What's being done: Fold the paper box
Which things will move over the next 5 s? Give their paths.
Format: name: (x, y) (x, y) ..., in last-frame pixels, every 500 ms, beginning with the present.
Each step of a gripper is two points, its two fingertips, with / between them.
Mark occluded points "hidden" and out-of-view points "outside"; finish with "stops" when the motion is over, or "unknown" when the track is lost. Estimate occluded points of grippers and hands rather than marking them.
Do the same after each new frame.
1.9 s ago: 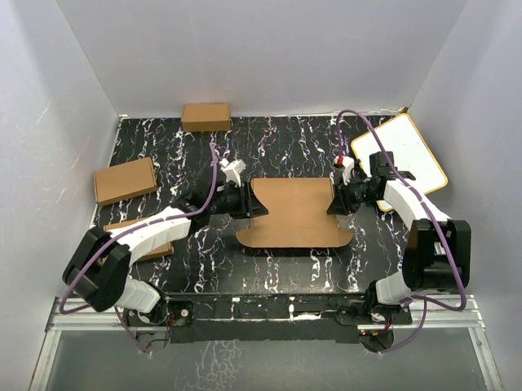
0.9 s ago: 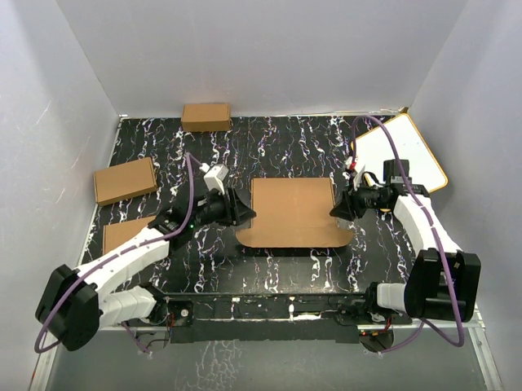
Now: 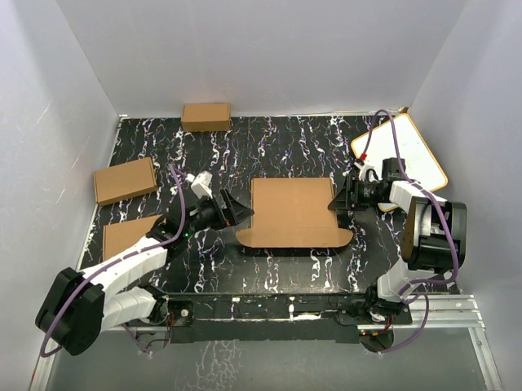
large brown cardboard box: (294, 214) (294, 214) (294, 214) (294, 213) (294, 213) (294, 213) (294, 212) (292, 211) (289, 209) (281, 199) (275, 190)
robot's left gripper: (236, 215)/(253, 211) (236, 222)/(253, 215) (235, 222)/(251, 215) (243, 219)/(256, 210) (245, 221)/(257, 210) (249, 224)/(261, 213) (256, 223)/(264, 213) (256, 221)/(263, 213) (250, 220)/(257, 211) (243, 212)/(251, 202) (246, 200)/(253, 185)
robot's right gripper: (329, 205)/(338, 207) (332, 205)/(336, 207) (335, 206)/(336, 207) (336, 206)/(337, 207) (336, 206)/(338, 207) (337, 206)/(338, 207) (337, 206)/(338, 207) (336, 206)/(339, 209) (342, 194)/(349, 193) (327, 193)/(335, 171) (303, 214)/(302, 181)

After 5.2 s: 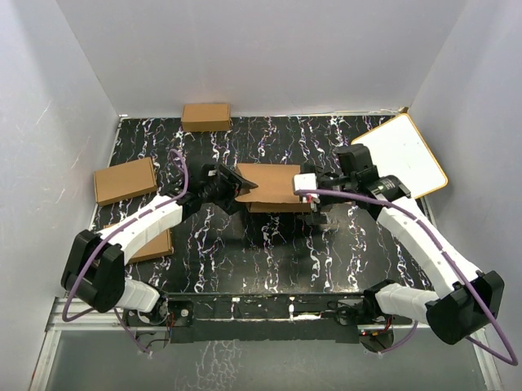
large brown cardboard box: (274, 188) (276, 186) (278, 184) (278, 182) (278, 182) (277, 182) (277, 182) (277, 182) (278, 179) (280, 174) (277, 174)
robot's left gripper: (248, 202)/(255, 186) (252, 199)/(258, 182) (253, 198)/(259, 181) (254, 197)/(259, 180) (254, 198)/(259, 180) (254, 198)/(258, 181) (254, 198)/(258, 181) (252, 199)/(256, 176) (242, 197)/(246, 168) (217, 196)/(226, 176) (212, 201)/(230, 196)
robot's right gripper: (296, 216)/(293, 182) (294, 214)/(292, 182) (291, 211)/(291, 180) (290, 203)/(290, 181) (290, 209)/(289, 180) (290, 202)/(291, 179) (290, 200)/(290, 181) (288, 200)/(290, 181) (288, 197)/(291, 178) (290, 186)/(297, 168) (288, 171)/(294, 165)

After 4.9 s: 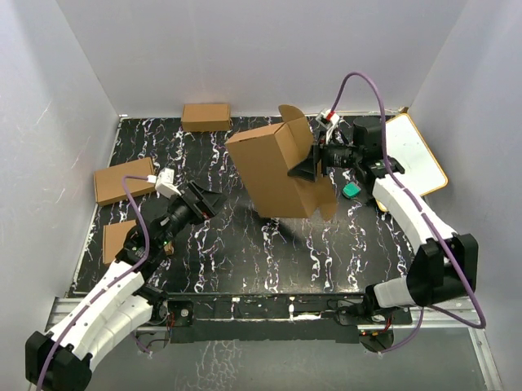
large brown cardboard box: (277, 169) (273, 201) (272, 212) (275, 217) (276, 219) (273, 220) (265, 209) stops
robot's left gripper: (213, 201)/(229, 194) (217, 209)/(235, 203) (221, 215)/(240, 206) (220, 217)/(240, 210) (222, 216)/(242, 209) (234, 219)/(253, 211) (230, 193)/(252, 189) (225, 185)/(239, 183) (259, 217)/(267, 215) (257, 219)/(264, 217) (254, 221)/(262, 219)
robot's right gripper: (288, 171)/(295, 162) (286, 189)/(290, 193) (285, 195)/(289, 203) (289, 200)/(305, 205) (308, 195)/(320, 186) (300, 228)/(302, 225) (294, 220)/(298, 213) (306, 261)/(302, 232) (296, 263)/(290, 237) (290, 260)/(285, 240) (293, 248)/(293, 232)

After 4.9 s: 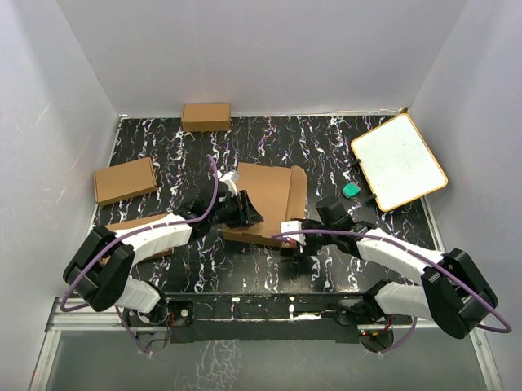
robot's left gripper: (254, 221)/(262, 219) (254, 221)/(262, 219) (254, 221)/(262, 219) (254, 221)/(262, 219) (254, 221)/(262, 219) (254, 220)/(262, 219) (254, 220)/(262, 219) (253, 220)/(262, 219) (242, 209)/(257, 207) (203, 198)/(229, 194) (209, 195)/(230, 193)
robot's right gripper: (293, 249)/(292, 233) (294, 247)/(295, 233) (289, 251)/(289, 237) (287, 249)/(288, 242) (293, 240)/(294, 236) (292, 238)/(294, 229) (291, 237)/(295, 228) (289, 233)/(293, 223) (293, 230)/(297, 214) (294, 221)/(295, 217) (274, 231)/(275, 227)

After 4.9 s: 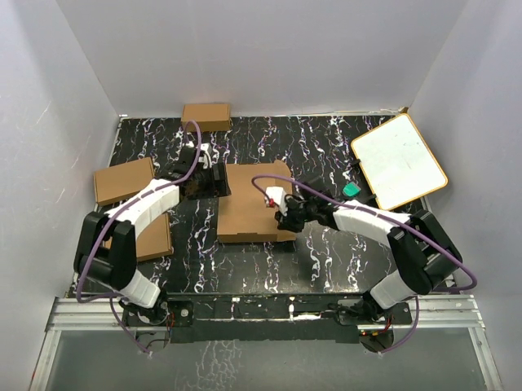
large brown cardboard box: (255, 203) (257, 212) (262, 217) (263, 218) (264, 218) (264, 218) (265, 218) stops
robot's left gripper: (207, 196)/(230, 193) (224, 197)/(240, 197) (244, 195)/(257, 201) (223, 185)/(243, 191) (220, 228)/(235, 221) (226, 240)/(241, 230) (227, 242)/(243, 232) (226, 236)/(243, 227) (241, 225)/(259, 221) (260, 219)/(281, 227) (261, 214)/(283, 222)
robot's right gripper: (277, 227)/(278, 224) (268, 244)/(267, 238) (313, 199)/(320, 187) (316, 196)/(325, 190) (309, 195)/(317, 190) (307, 198)/(312, 194) (310, 203)/(314, 198) (312, 204)/(314, 200) (314, 209)/(316, 206) (313, 212)/(317, 205) (311, 206)/(315, 200)

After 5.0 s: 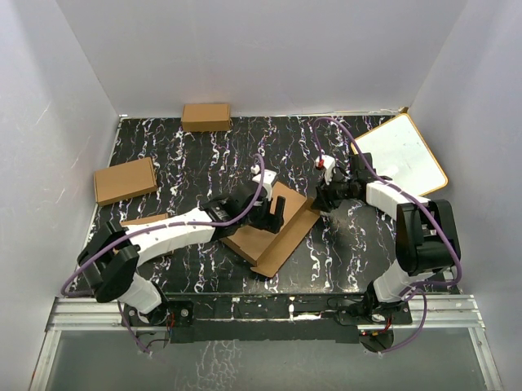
robot's left gripper: (261, 214)/(283, 222) (262, 217)/(281, 224) (261, 217)/(281, 223) (260, 215)/(280, 221) (261, 212)/(283, 218) (240, 219)/(263, 223) (233, 235)/(254, 233) (234, 239)/(256, 234) (235, 239)/(257, 232) (238, 235)/(260, 230) (252, 221)/(272, 229)
robot's right gripper: (311, 206)/(315, 200) (313, 206)/(314, 204) (311, 211)/(312, 209) (311, 211)/(312, 209) (311, 211)/(312, 209) (311, 211)/(312, 209) (311, 211)/(312, 209) (309, 212)/(310, 210) stops

